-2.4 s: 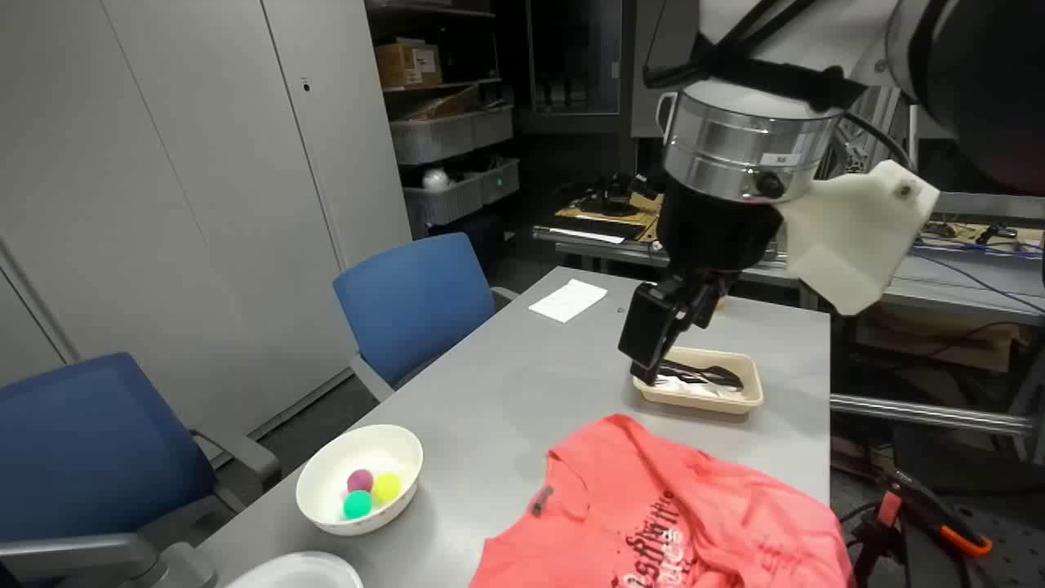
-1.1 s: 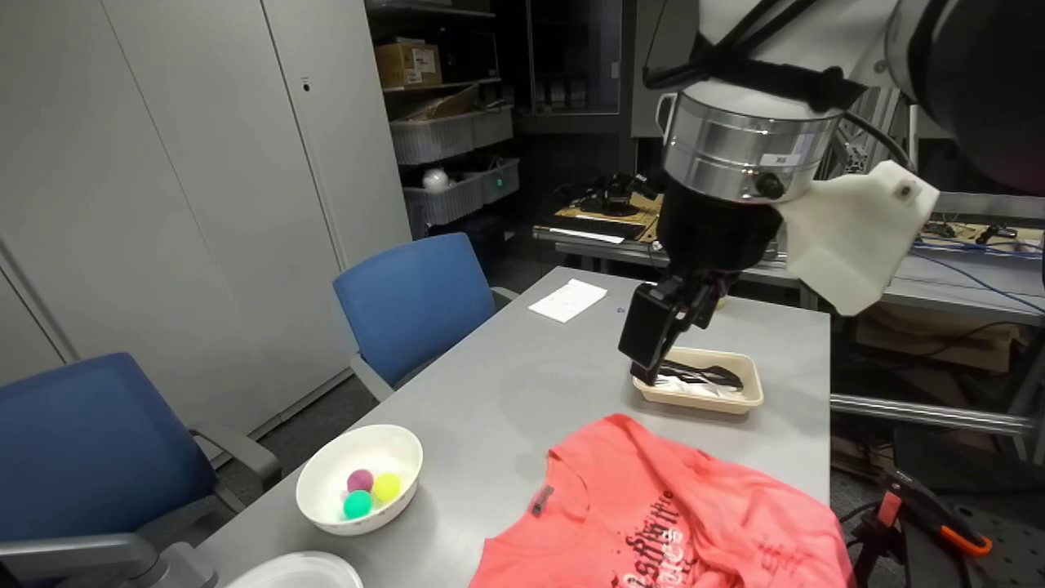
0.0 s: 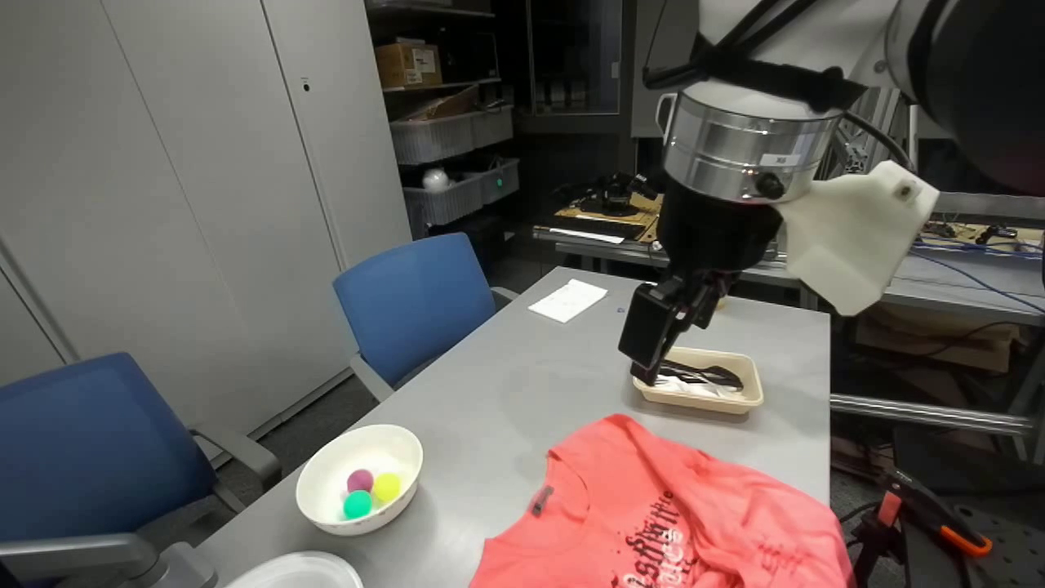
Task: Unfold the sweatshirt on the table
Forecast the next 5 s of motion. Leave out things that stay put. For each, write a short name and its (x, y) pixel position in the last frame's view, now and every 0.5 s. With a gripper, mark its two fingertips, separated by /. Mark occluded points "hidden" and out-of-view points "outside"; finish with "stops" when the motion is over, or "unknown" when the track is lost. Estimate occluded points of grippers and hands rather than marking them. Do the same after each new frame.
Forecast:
gripper: (693, 321)/(643, 371) (693, 322)/(644, 372) (610, 354)/(548, 406) (612, 377)/(551, 431) (686, 468)/(637, 534) (700, 487)/(655, 552) (683, 515)/outside (700, 530)/outside (696, 538)/outside (716, 558)/outside (724, 568)/outside

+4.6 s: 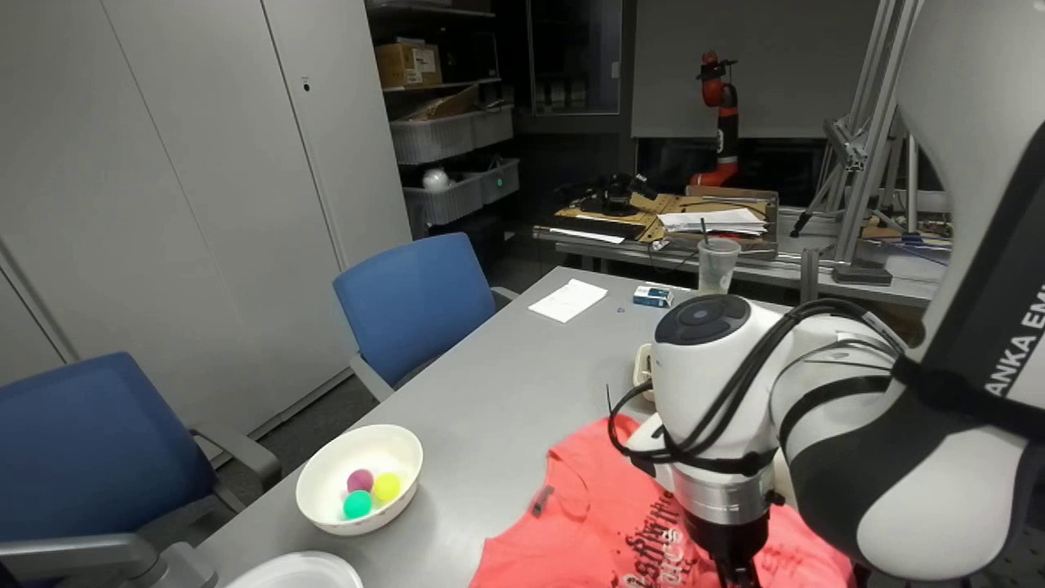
gripper: (718, 559)/outside (725, 572)/outside outside outside outside outside outside (550, 574)/outside (595, 579)/outside (593, 549)/outside (583, 551)/outside

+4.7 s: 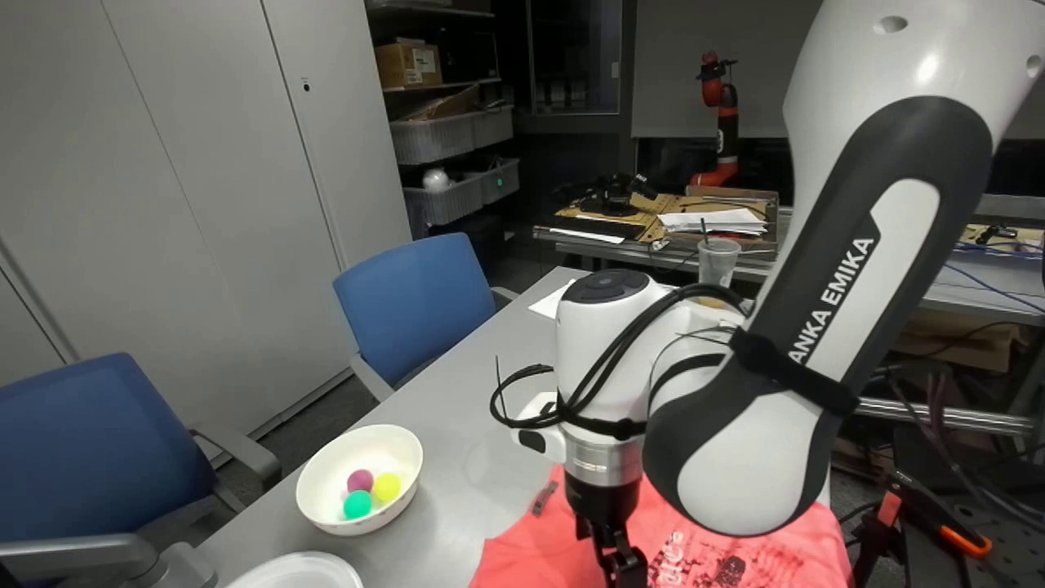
gripper: (585, 539)/outside (583, 566)/outside outside (613, 575)/(614, 579) (631, 481)/(633, 485) (641, 406)/(642, 410) (653, 360)/(654, 364) (670, 349)/(679, 387) (691, 386)/(698, 451) (699, 457)/(707, 526) (695, 490)/(711, 555)

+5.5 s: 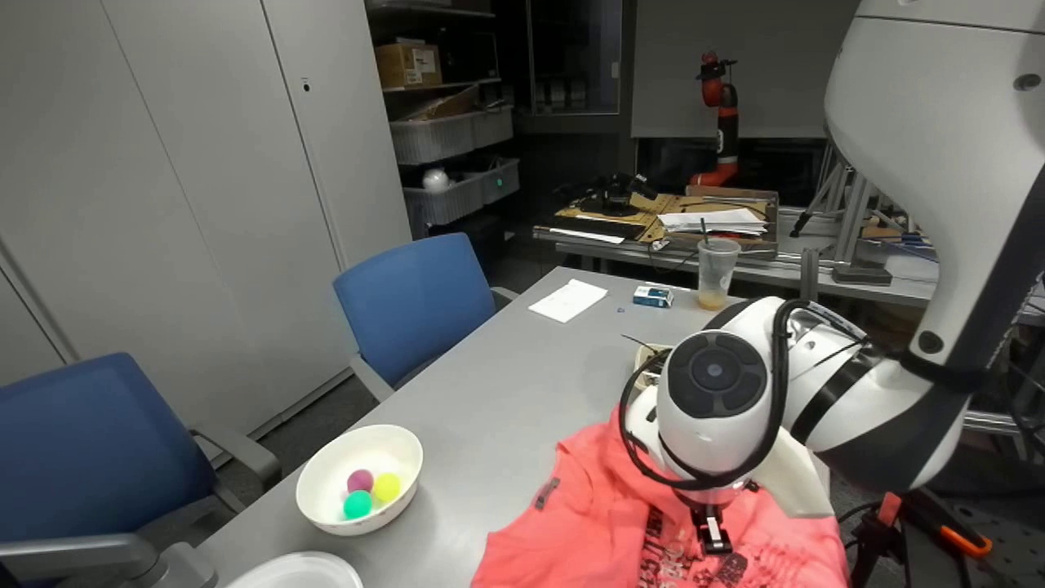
gripper: (690, 485)/(704, 537) (669, 482)/(679, 529) (673, 506)/(674, 511) (686, 487)/(687, 489) (676, 365)/(677, 367) (687, 324)/(687, 326) (686, 324)/(687, 326) (698, 278)/(698, 279) (720, 262)/(720, 264) (703, 239)/(710, 267) (683, 208)/(690, 258)

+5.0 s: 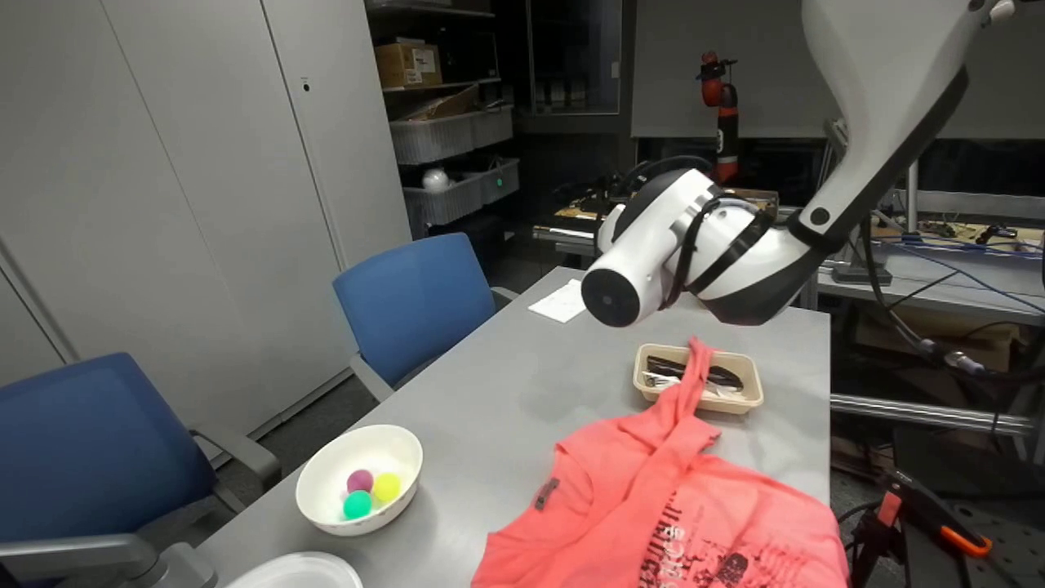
gripper: (683, 208)/(690, 258) (686, 191)/(685, 246) (699, 237)/(687, 292) (693, 311)/(680, 364) (681, 322)/(672, 374) (633, 365)/(633, 413) (639, 408)/(655, 454) (632, 421)/(653, 465) (629, 439)/(656, 484) (640, 453)/(668, 493) (650, 466)/(665, 485)

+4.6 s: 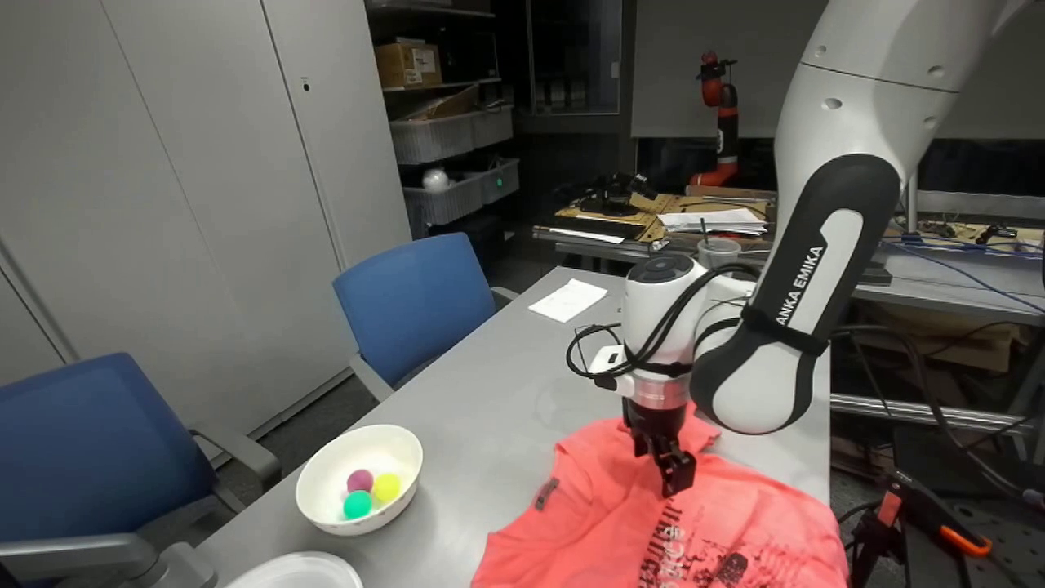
gripper: (642, 456)/(669, 493) (652, 468)/(662, 481) (637, 454)/(639, 456) (567, 471)/(568, 474) (486, 548)/(487, 552) outside outside outside (539, 509)/(579, 583) (577, 422)/(611, 485) (623, 373)/(666, 436)

